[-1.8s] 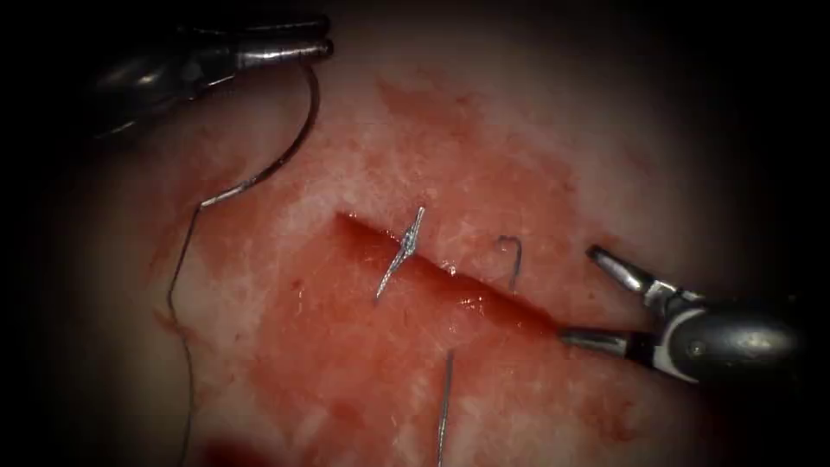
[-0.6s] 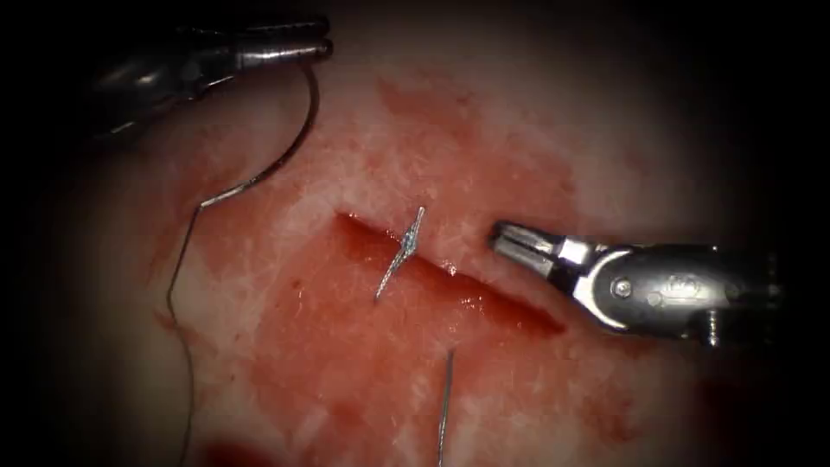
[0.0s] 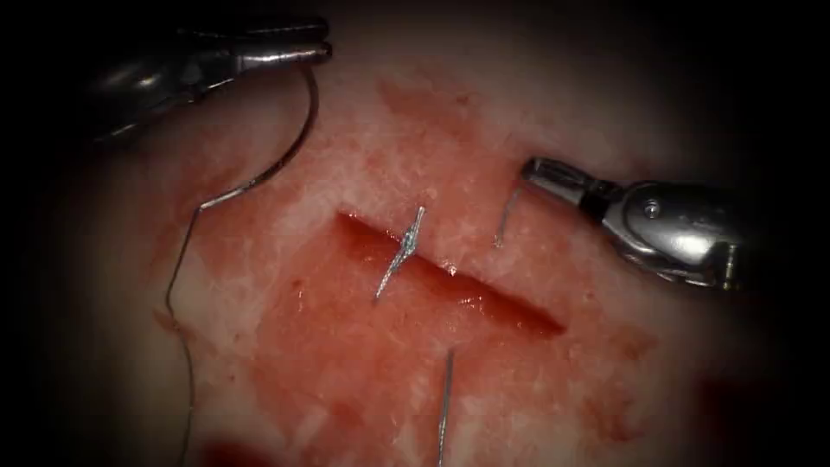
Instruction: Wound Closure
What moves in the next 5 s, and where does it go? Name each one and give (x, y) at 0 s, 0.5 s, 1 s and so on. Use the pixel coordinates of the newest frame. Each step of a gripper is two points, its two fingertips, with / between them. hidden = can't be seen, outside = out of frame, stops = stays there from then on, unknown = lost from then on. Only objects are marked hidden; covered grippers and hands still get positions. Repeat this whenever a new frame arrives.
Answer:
curved suture needle: (283, 152) (283, 153) (309, 131) (321, 138) (324, 166) stops
braided suture thread: (303, 332) (306, 327) (306, 316) (301, 316) (293, 324) (289, 298) stops
left gripper: (331, 52)/(327, 26) (332, 54)/(328, 29) (362, 53)/(358, 33) (338, 63)/(328, 27) (279, 80)/(259, 13) (390, 298)/(370, 348) (448, 398)/(423, 450) (463, 424)/(435, 465) (481, 425)/(447, 465) (487, 422)/(456, 457) (476, 414)/(456, 440)
right gripper: (530, 162)/(524, 174) (547, 125)/(541, 135) (632, 145)/(610, 208) (665, 175)/(638, 262) (665, 213)/(637, 302) (670, 219)/(642, 307) (668, 221)/(640, 307) (663, 221)/(635, 306) (658, 223)/(630, 308) (615, 239)/(590, 326) (547, 264)/(528, 355)

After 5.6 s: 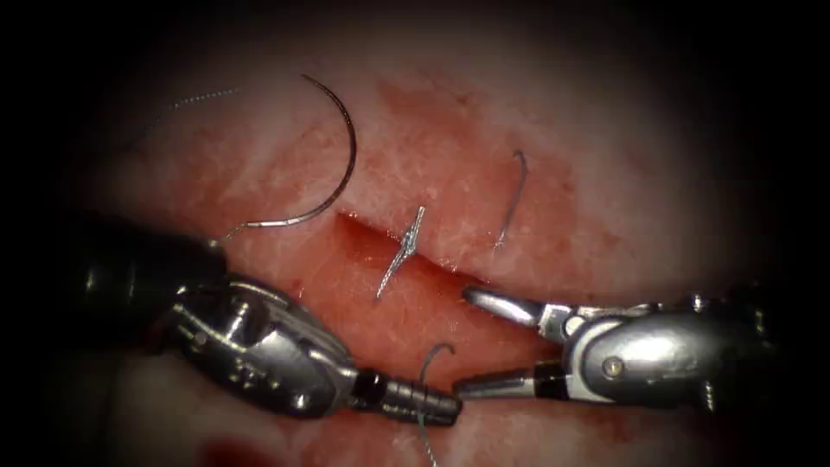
braided suture thread: (288, 293) (288, 293) (288, 293) (292, 293) (303, 292) (310, 289) stops
left gripper: (462, 405)/(455, 419) (463, 403)/(457, 418) (461, 402)/(454, 417) (465, 387)/(440, 432) (466, 348)/(428, 420) (465, 346)/(428, 413) (474, 380)/(436, 440) (485, 413)/(444, 462) (480, 427)/(441, 461) (435, 412)/(426, 428) (413, 373)/(405, 387)
right gripper: (464, 293)/(454, 389) (441, 294)/(435, 381) (423, 311)/(419, 366) (422, 316)/(421, 330) (434, 280)/(433, 293) (418, 254)/(418, 267) (412, 238)/(412, 252) (417, 232)/(417, 245) (419, 233)/(419, 246) (427, 236)/(427, 248) (463, 238)/(463, 251)

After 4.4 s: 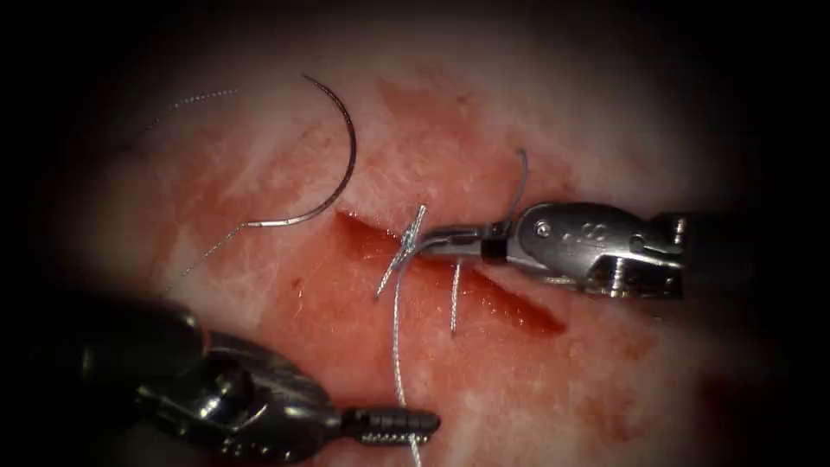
braided suture thread: (311, 285) (313, 284) (315, 282) (316, 280) (322, 282) (324, 283) (324, 283) (332, 279) stops
left gripper: (440, 420)/(431, 436) (418, 381)/(409, 395) (396, 341)/(388, 355) (373, 301)/(367, 314) (393, 307)/(386, 322) (405, 315)/(397, 331) (411, 322)/(402, 339) (416, 301)/(389, 362) (436, 335)/(398, 403) (447, 377)/(419, 422) (441, 406)/(426, 428)
right gripper: (420, 236)/(420, 248) (456, 238)/(456, 250) (492, 240)/(491, 253) (528, 241)/(527, 256) (425, 194)/(421, 267) (366, 196)/(368, 278) (356, 228)/(358, 266) (384, 210)/(384, 225) (397, 187)/(397, 203) stops

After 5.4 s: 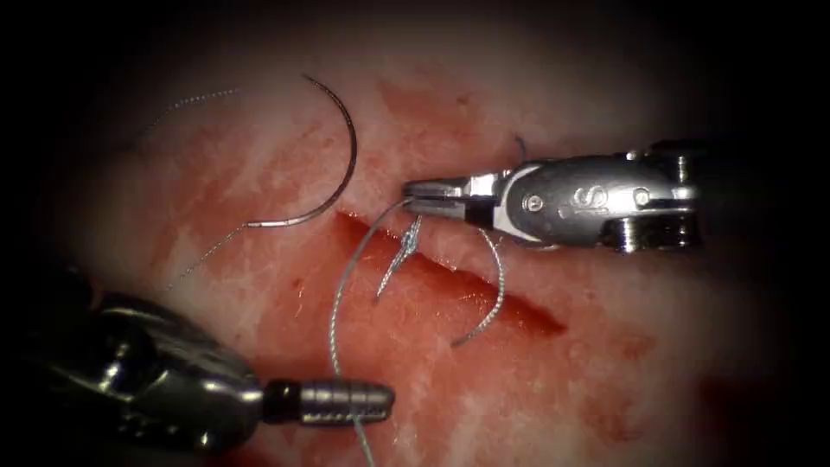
braided suture thread: (322, 278) (322, 283) (315, 278) (303, 267) (307, 269) (314, 264) (320, 256) (342, 258) (360, 266) (358, 275) (352, 276)
left gripper: (394, 396)/(388, 413) (381, 374)/(379, 392) (345, 338)/(343, 357) (305, 312)/(301, 333) (353, 383)/(348, 404) (360, 356)/(355, 375) (351, 299)/(347, 315) (424, 327)/(419, 342) (487, 378)/(482, 396) (482, 371)/(475, 392) (445, 248)/(438, 269)
right gripper: (405, 188)/(405, 204) (415, 224)/(415, 239) (490, 224)/(490, 240) (611, 199)/(610, 217) (490, 168)/(488, 184) (426, 189)/(425, 204) (392, 224)/(392, 238) (389, 238)/(389, 253) (388, 187)/(379, 265) (388, 188)/(373, 277) (384, 218)/(368, 304)

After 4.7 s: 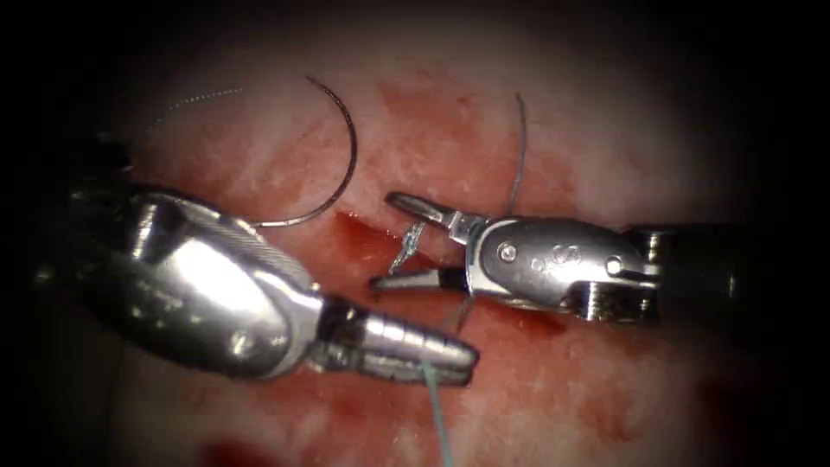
braided suture thread: (355, 280) (350, 272) (365, 276) (370, 280) (355, 284) (351, 285) (353, 285) (360, 284) (387, 274) (405, 265) (405, 260)
left gripper: (477, 355)/(469, 379) (423, 176)/(418, 196) (447, 176)/(442, 193) (458, 184)/(453, 199) (430, 221)/(424, 235) (413, 248)/(407, 261) (424, 266)/(419, 279) (448, 283)/(443, 296) (488, 268)/(482, 281) (513, 248)/(507, 262) (513, 236)/(506, 251)
right gripper: (386, 197)/(370, 284) (383, 232)/(367, 318) (374, 263)/(365, 343) (367, 285)/(362, 362) (378, 278)/(372, 356) (401, 261)/(396, 339) (445, 239)/(436, 307) (502, 213)/(485, 267) (550, 192)/(529, 237) (571, 159)/(541, 207) (557, 128)/(520, 177)

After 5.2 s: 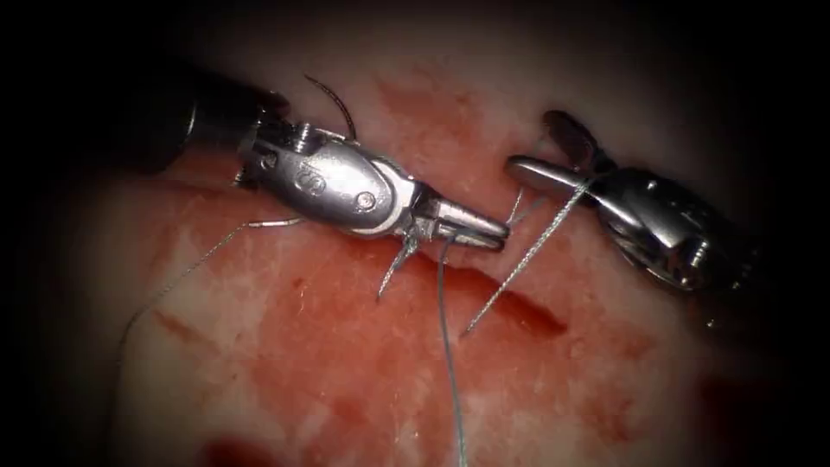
braided suture thread: (402, 259) (398, 259) (397, 259) (397, 264) (406, 256) (445, 244) (465, 260) (478, 271) (482, 276) stops
left gripper: (508, 232)/(502, 246) (505, 235)/(500, 250) (500, 240)/(494, 255) (479, 192)/(477, 207) (446, 102)/(448, 117) (455, 54)/(458, 67) outside outside outside outside outside
right gripper: (546, 118)/(507, 165) (535, 123)/(498, 163) (511, 142)/(498, 159) (502, 175)/(495, 185) (486, 206)/(474, 217) (471, 252)/(460, 263) (457, 329)/(445, 339) (440, 387)/(427, 398) (412, 427)/(399, 438) (406, 438)/(394, 448) (411, 442)/(390, 463)

